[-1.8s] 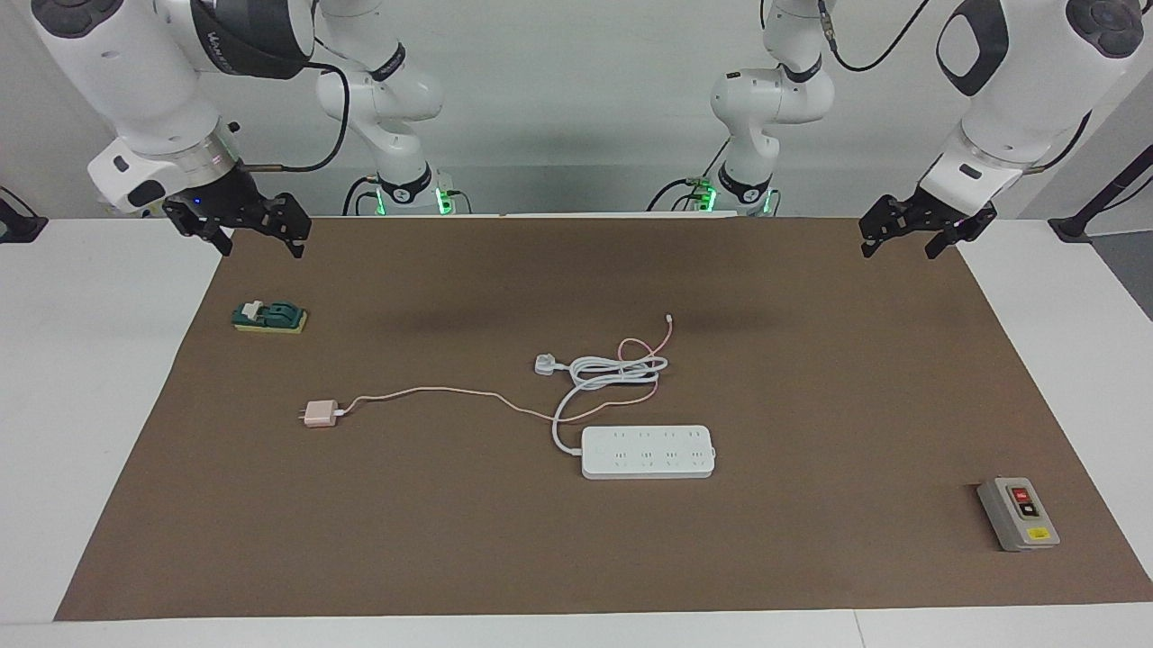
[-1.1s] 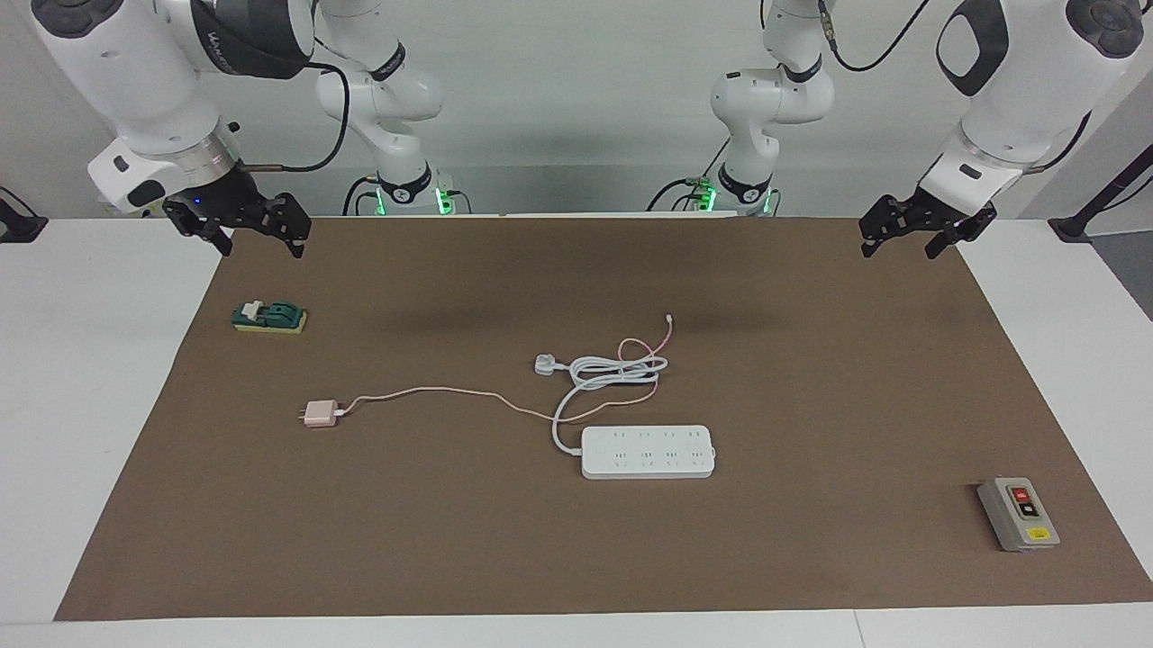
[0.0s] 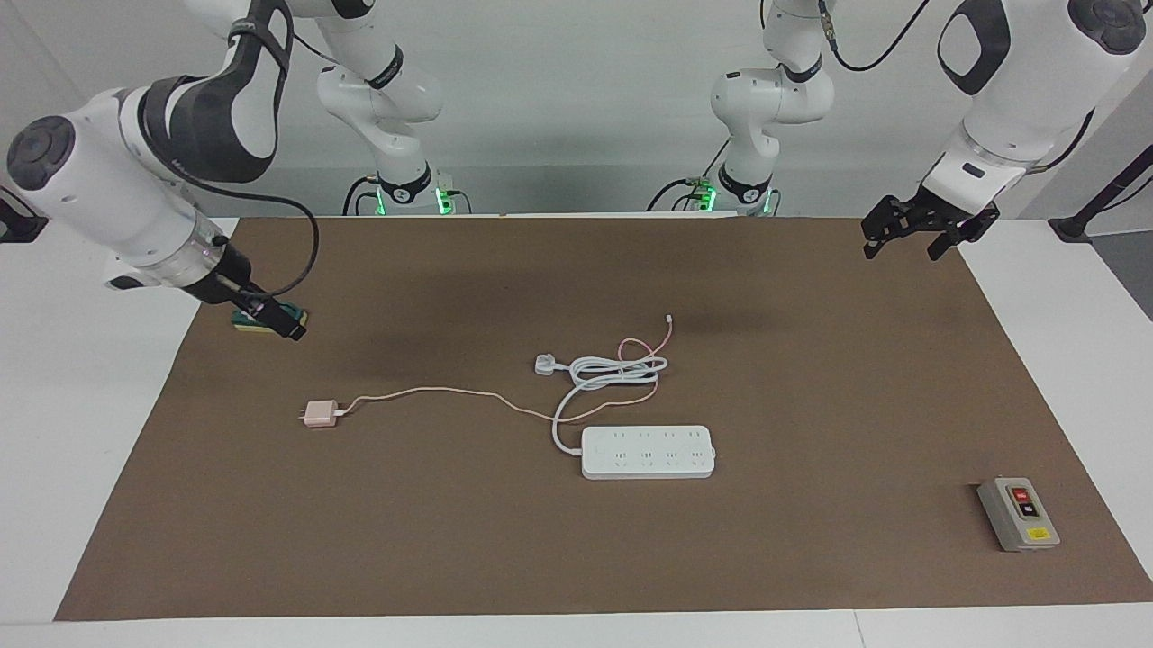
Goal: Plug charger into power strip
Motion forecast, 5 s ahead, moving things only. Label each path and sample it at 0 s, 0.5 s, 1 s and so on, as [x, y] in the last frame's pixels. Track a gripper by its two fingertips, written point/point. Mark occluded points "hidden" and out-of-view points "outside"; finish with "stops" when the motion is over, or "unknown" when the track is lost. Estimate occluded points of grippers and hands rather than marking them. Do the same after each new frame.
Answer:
pink charger with cable: [321, 414] [321, 414] [321, 414] [321, 414] [321, 414] [321, 414] [321, 411] [329, 405] [344, 397] [385, 368] [471, 343]
robot's left gripper: [872, 253]/[930, 254] [870, 253]/[929, 254] [863, 253]/[922, 255] [872, 272]/[933, 274] [855, 287]/[915, 290] [836, 282]/[892, 288] [828, 283]/[871, 292] [811, 277]/[841, 296] [800, 284]/[813, 307] [813, 293]/[806, 317] [795, 306]/[775, 332]
robot's right gripper: [263, 305]/[299, 333] [294, 356]/[299, 396] [299, 378]/[289, 422] [326, 387]/[320, 431] [328, 393]/[323, 437] [323, 391]/[318, 434] [325, 398]/[322, 429] [323, 402]/[323, 425] [344, 388]/[348, 411] [370, 367]/[376, 391] [460, 333]/[469, 358]

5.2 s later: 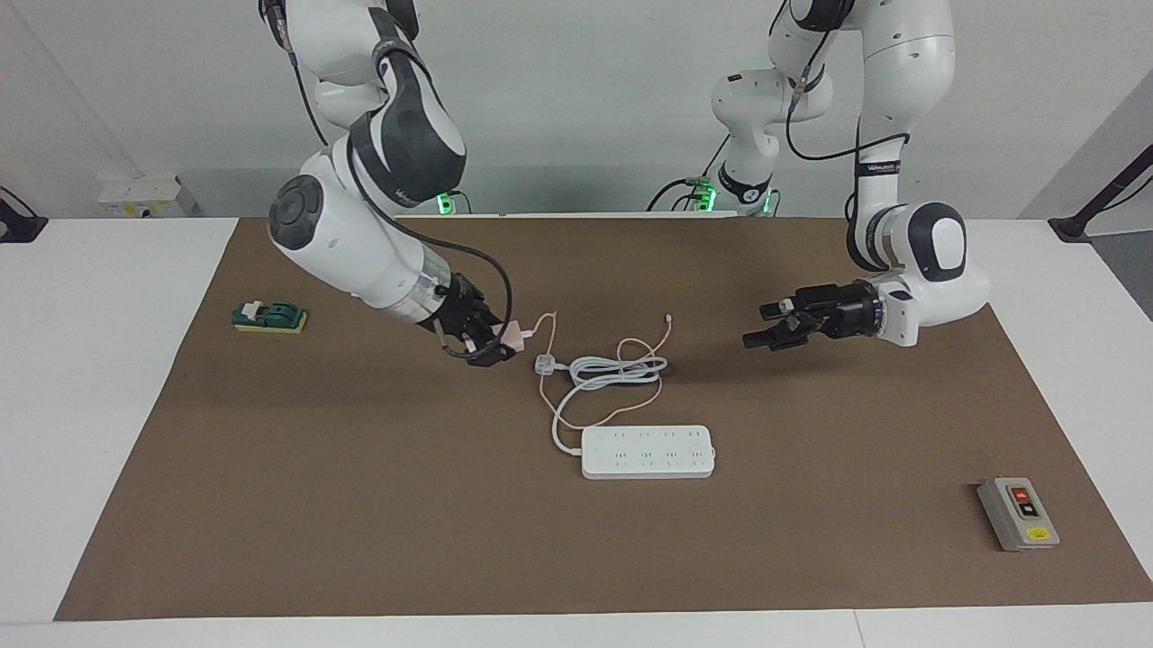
pink charger with cable: [510, 335] [575, 325] [627, 319] [643, 315] [645, 317] [645, 317] [645, 317] [644, 317] [644, 318] [644, 320] [691, 335]
robot's left gripper: [768, 313]/[751, 340] [702, 307]/[690, 335] [667, 298]/[660, 330] [635, 290]/[630, 324] [637, 297]/[633, 324] [654, 301]/[649, 327] [653, 301]/[647, 326] [649, 308]/[646, 325] [647, 311]/[645, 324] [653, 313]/[652, 326] [710, 329]/[713, 342]
robot's right gripper: [496, 330]/[504, 355] [581, 315]/[590, 339] [614, 311]/[621, 335] [631, 307]/[637, 331] [630, 307]/[636, 331] [630, 308]/[636, 332] [630, 308]/[636, 332] [630, 308]/[636, 332] [630, 308]/[636, 333] [623, 298]/[630, 344] [595, 313]/[597, 363]

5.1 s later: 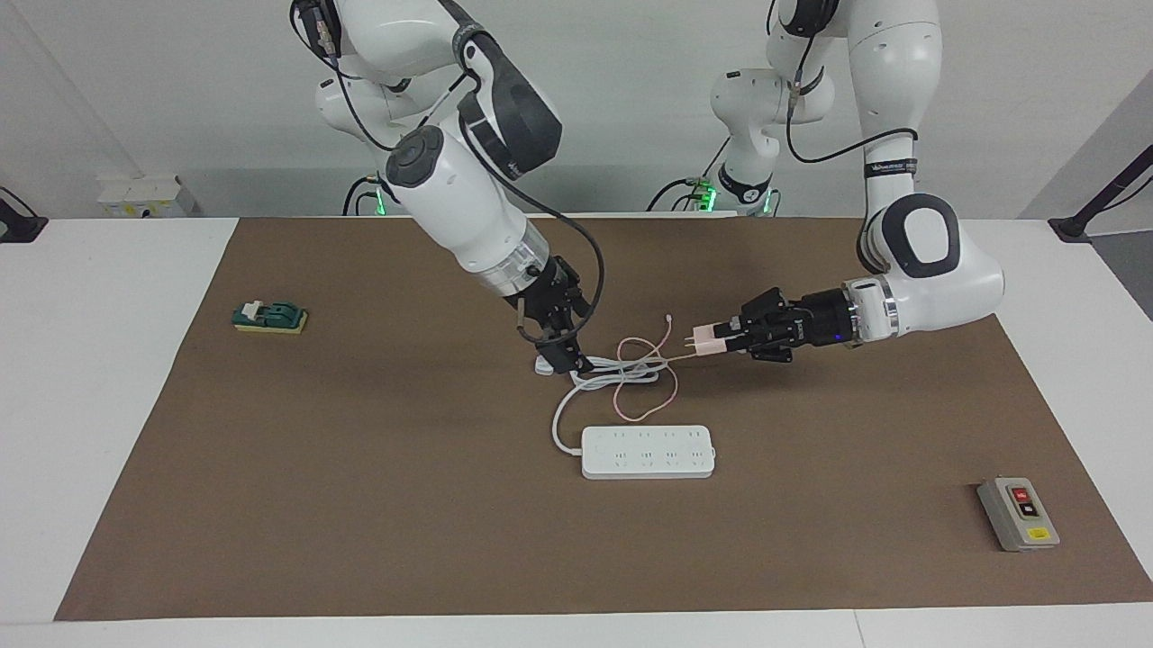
pink charger with cable: [708, 340] [757, 369] [767, 384] [762, 401] [729, 428] [718, 430] [711, 426] [704, 425] stops
robot's left gripper: [730, 340]/[735, 353] [764, 361]/[774, 374] [772, 379]/[784, 395] [756, 400]/[768, 416] [728, 419]/[739, 436] [720, 421]/[730, 437] [711, 418]/[721, 434] [704, 415]/[713, 431] stops
robot's right gripper: [570, 320]/[569, 372] [488, 325]/[494, 376] [420, 328]/[442, 372] [344, 327]/[389, 354] [263, 305]/[326, 309] [236, 265]/[301, 260] stops

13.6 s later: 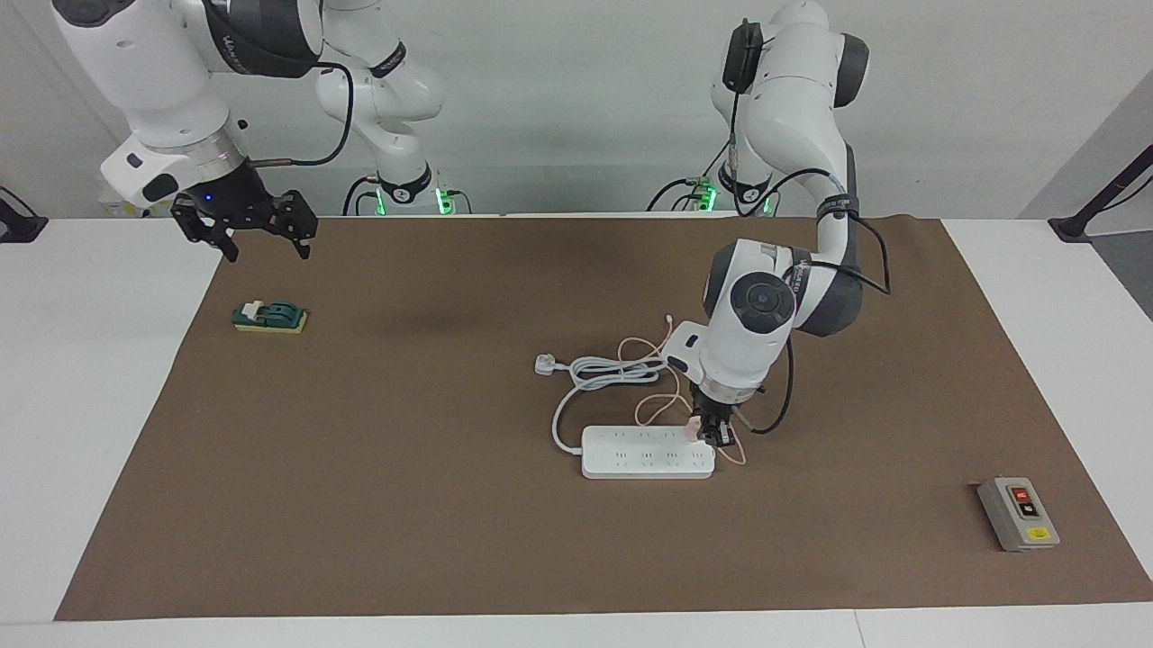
robot's left gripper: [698, 419]/[703, 435] [696, 421]/[700, 438] [695, 412]/[702, 445] [694, 402]/[705, 451] [692, 401]/[705, 451] [692, 401]/[705, 451] [690, 401]/[709, 450] [732, 366]/[774, 404] [750, 349]/[796, 384] [816, 305]/[872, 317] [852, 273]/[906, 273]

